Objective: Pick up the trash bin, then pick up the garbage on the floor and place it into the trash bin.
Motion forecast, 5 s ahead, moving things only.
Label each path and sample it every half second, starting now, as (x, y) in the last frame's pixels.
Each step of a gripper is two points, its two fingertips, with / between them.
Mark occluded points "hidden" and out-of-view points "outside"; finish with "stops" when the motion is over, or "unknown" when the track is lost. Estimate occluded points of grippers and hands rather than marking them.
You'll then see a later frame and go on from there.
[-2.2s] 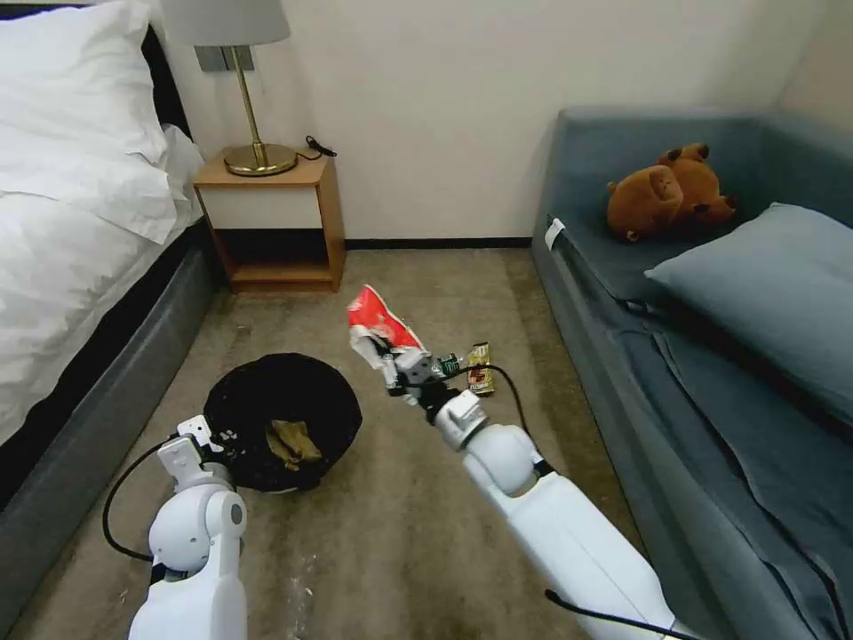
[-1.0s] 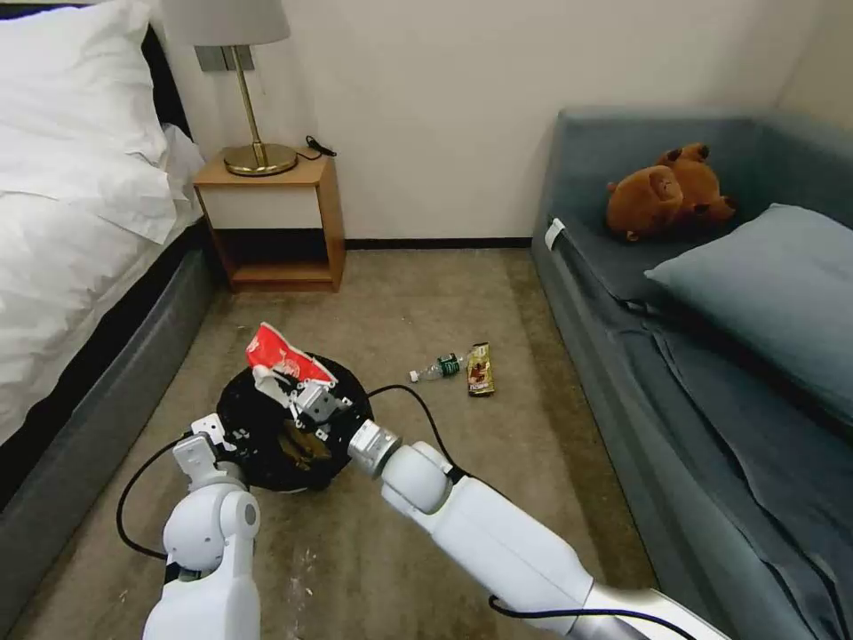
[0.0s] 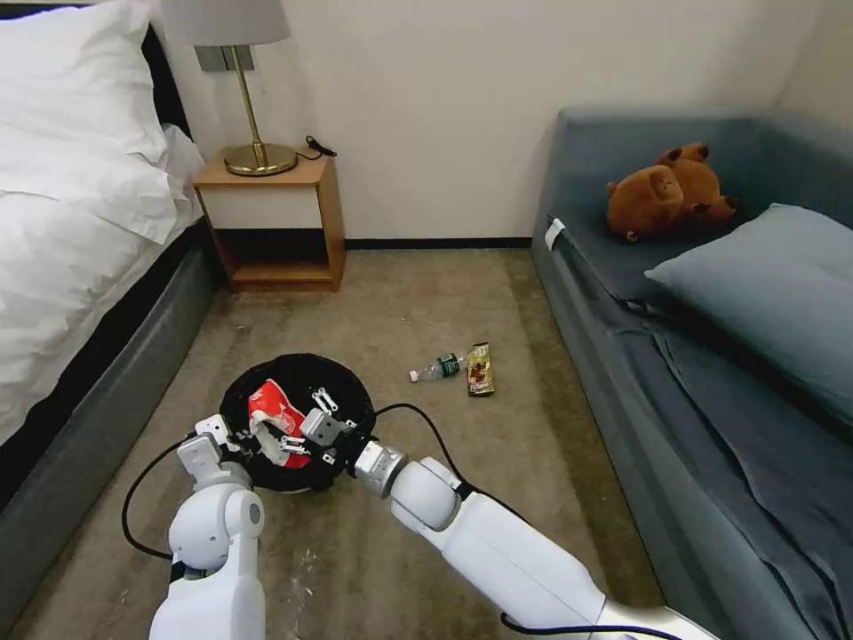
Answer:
red and white wrapper: (279, 423) (293, 419) (308, 416) (313, 440) (305, 455) (295, 459) (292, 449) (296, 447) (299, 453) (303, 457) (300, 462)
robot's right gripper: (293, 387)/(265, 424) (318, 372)/(285, 418) (324, 348)/(302, 399) (317, 358)/(316, 413) (306, 347)/(325, 399) (324, 284)/(346, 334) (441, 230)/(415, 282) (561, 304)/(504, 315) (561, 370)/(508, 376) (555, 378)/(502, 388) (558, 376)/(505, 384)

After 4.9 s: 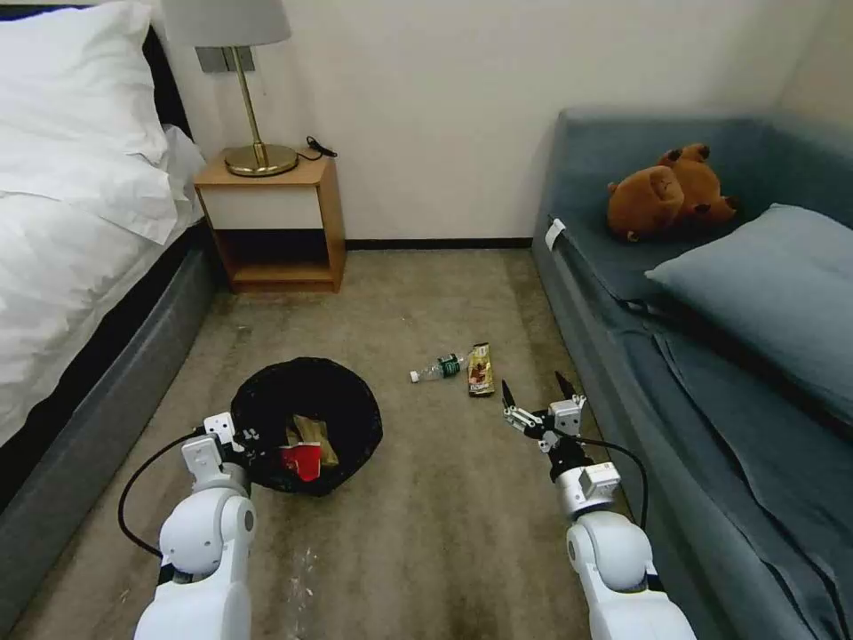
plastic bottle with green label: (440, 368) (440, 368) (443, 384) (443, 405) (444, 428) (445, 459) (447, 481) stops
yellow snack wrapper: (480, 369) (480, 369) (484, 385) (487, 407) (490, 429) (495, 458) (499, 480) stops
robot's right gripper: (556, 376)/(503, 384) (558, 376)/(505, 384) (560, 376)/(507, 385) (559, 377)/(506, 386) (560, 376)/(506, 386) (560, 376)/(507, 386) (556, 375)/(503, 385) (544, 346)/(494, 371) (481, 402)/(483, 449) (439, 446)/(464, 486) (434, 462)/(459, 501)

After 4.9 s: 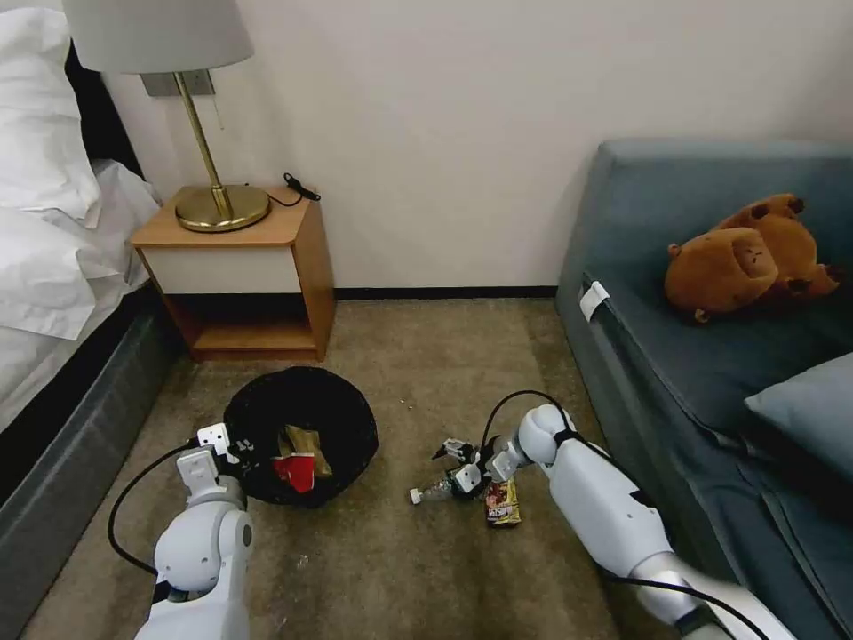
red and white wrapper: (295, 472) (299, 472) (299, 473) (295, 472) (296, 471) (300, 470) (304, 469) (308, 468) stops
plastic bottle with green label: (448, 484) (448, 484) (448, 484) (446, 484) (449, 488) (430, 425) (410, 361) (383, 318) (326, 357) (291, 397) (288, 441)
crumpled brown paper: (305, 451) (308, 451) (308, 452) (305, 451) (305, 449) (310, 449) (314, 448) (317, 448) stops
robot's left gripper: (237, 438)/(239, 437) (241, 438)/(242, 438) (241, 439)/(242, 439) (237, 440)/(239, 439) (238, 438)/(239, 438) (239, 437)/(241, 436) (244, 437)/(245, 437) (252, 434)/(253, 433) stops
robot's right gripper: (435, 459)/(460, 498) (433, 462)/(456, 501) (443, 467)/(462, 508) (442, 469)/(458, 505) (448, 478)/(454, 494) (450, 482)/(453, 491) (434, 418)/(434, 428) (383, 305)/(376, 312) (299, 356)/(291, 365) (302, 384)/(285, 407) (316, 378)/(281, 425)

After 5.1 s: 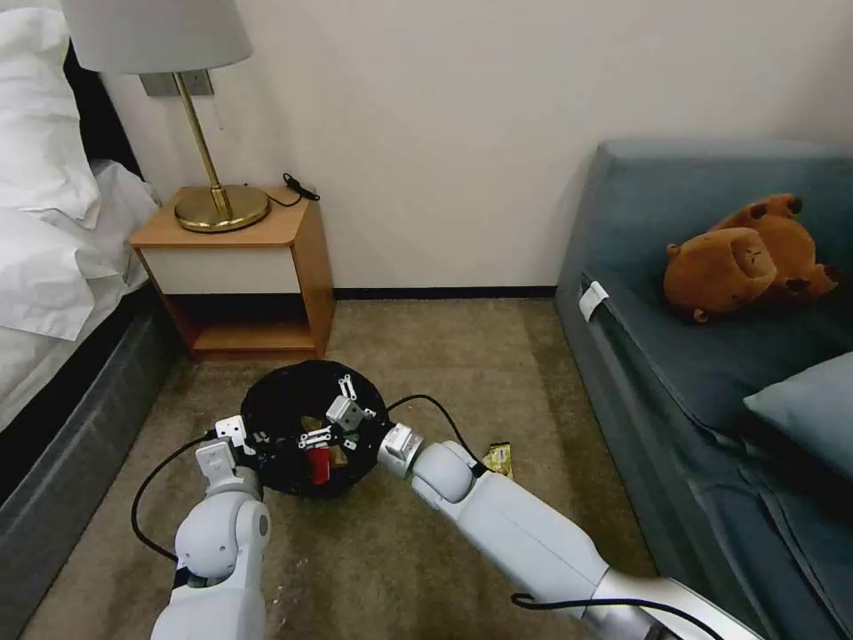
yellow snack wrapper: (500, 484) (500, 484) (500, 484) (500, 484) (500, 484) (500, 484) (500, 484) (501, 483) (503, 481) (505, 479) (486, 428)
robot's right gripper: (315, 375)/(281, 422) (336, 342)/(299, 386) (424, 292)/(378, 323) (489, 361)/(446, 377) (507, 423)/(466, 430) (518, 460)/(478, 467) (524, 474)/(485, 484) (514, 476)/(485, 484) (511, 475)/(498, 478) (509, 475)/(508, 475) (500, 440)/(500, 440)

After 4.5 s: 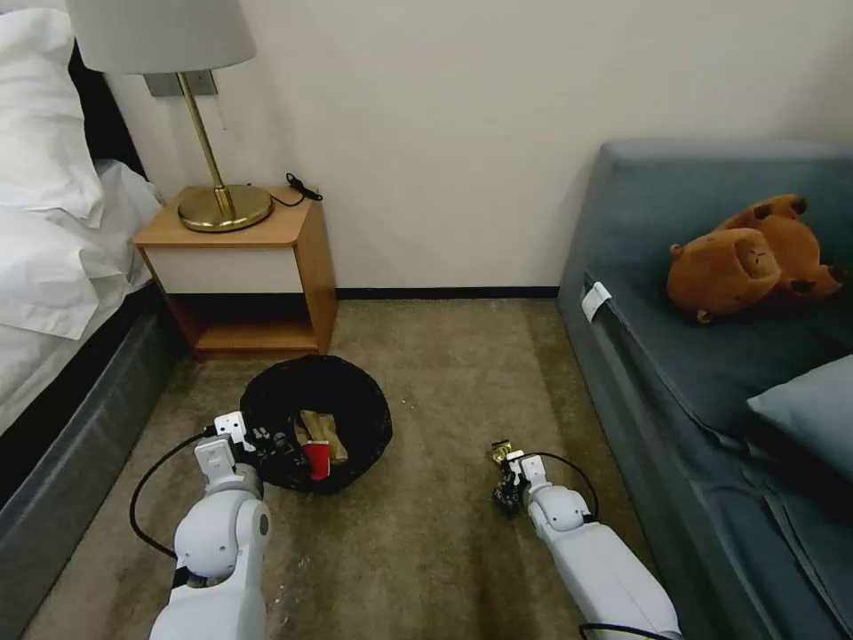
yellow snack wrapper: (505, 479) (486, 428) (460, 382) (401, 362) (340, 344) (316, 368) (308, 385) (322, 407) (336, 427) stops
robot's right gripper: (509, 475)/(508, 475) (500, 440)/(500, 440) (464, 371)/(464, 371) (390, 338)/(390, 338) (339, 320)/(339, 320) (312, 361)/(312, 361) (313, 371)/(304, 379) (324, 366)/(293, 394) (352, 340)/(306, 376) (498, 304)/(443, 321) (576, 332)/(519, 339)

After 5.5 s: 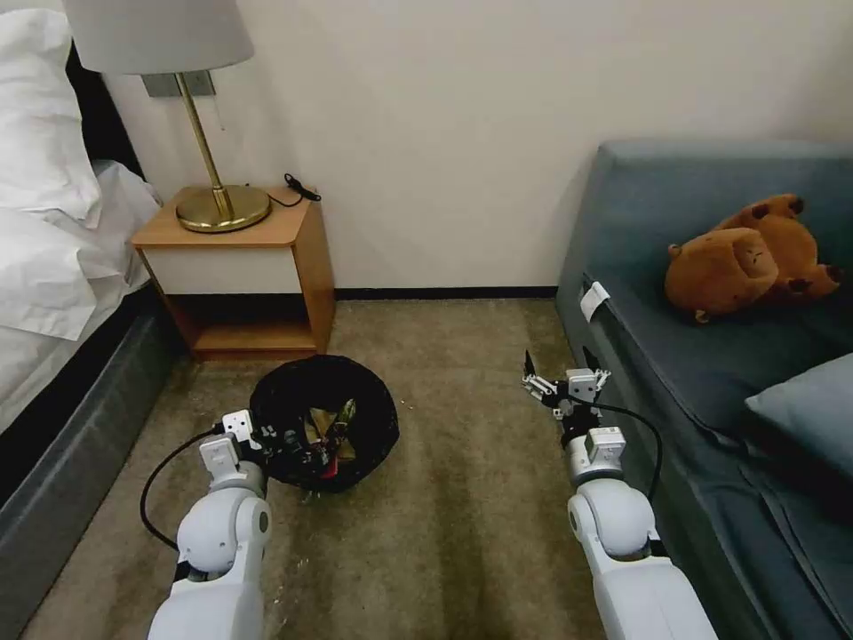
trash bin with black liner: (324, 423) (329, 399) (313, 395) (297, 399) (291, 397) stops
red and white wrapper: (324, 463) (361, 416) (333, 408) (320, 404) (315, 403) hidden hidden hidden hidden hidden hidden
plastic bottle with green label: (299, 448) (333, 423) (317, 415) (304, 412) (297, 411) hidden hidden hidden hidden hidden hidden
yellow snack wrapper: (343, 431) (350, 396) (320, 385) (303, 385) (296, 385) (288, 381) stops
crumpled brown paper: (328, 435) (357, 408) (337, 401) (321, 400) hidden hidden hidden hidden hidden hidden hidden
robot's left gripper: (264, 423)/(266, 423) (278, 413)/(279, 412) (263, 408)/(264, 407) (249, 412)/(250, 411) (243, 410)/(244, 409) (234, 418)/(251, 403) (215, 424)/(252, 390) (200, 387)/(250, 363) (235, 341)/(290, 339) (258, 368)/(309, 364) (273, 368)/(323, 366)
robot's right gripper: (583, 351)/(527, 355) (586, 359)/(529, 363) (587, 370)/(530, 375) (591, 377)/(534, 383) (594, 383)/(536, 390) (592, 387)/(534, 394) (587, 395)/(530, 402) (593, 391)/(535, 395) (589, 383)/(532, 387) stops

